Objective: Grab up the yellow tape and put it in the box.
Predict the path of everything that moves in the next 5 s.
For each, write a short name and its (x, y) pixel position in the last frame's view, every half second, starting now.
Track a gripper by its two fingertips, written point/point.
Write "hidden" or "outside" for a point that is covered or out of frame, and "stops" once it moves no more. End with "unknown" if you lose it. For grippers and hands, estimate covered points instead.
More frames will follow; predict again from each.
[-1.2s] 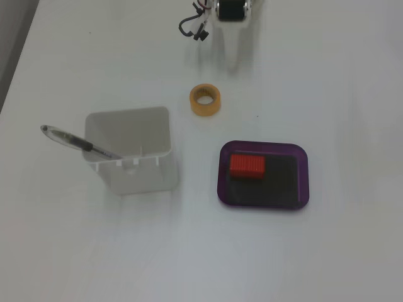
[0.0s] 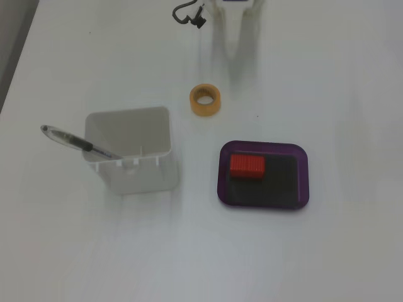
yellow tape roll: (205, 100) (205, 100) (205, 100) (205, 100) (205, 100) (209, 92) (214, 80) (290, 55) (288, 101) (287, 148) (287, 169)
gripper: (230, 56)/(230, 56) (204, 60)/(203, 66) (200, 73)/(199, 81) (201, 77)/(200, 85) (211, 80)/(212, 89) (209, 82)/(209, 91) (212, 76)/(212, 77) (283, 52)/(283, 52) (298, 108)/(299, 108) (288, 155)/(288, 155) (284, 156)/(286, 159)

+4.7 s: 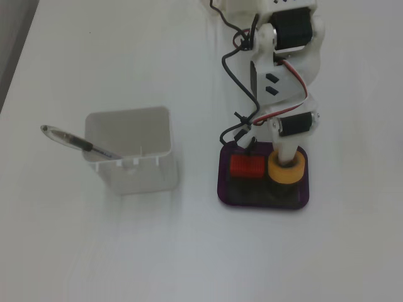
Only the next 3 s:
gripper: (284, 158)/(284, 158) (285, 153)/(288, 159) (293, 62)/(297, 66) (248, 19)/(249, 23) (245, 46)/(246, 46) (243, 63)/(244, 64) (242, 64)/(242, 64)

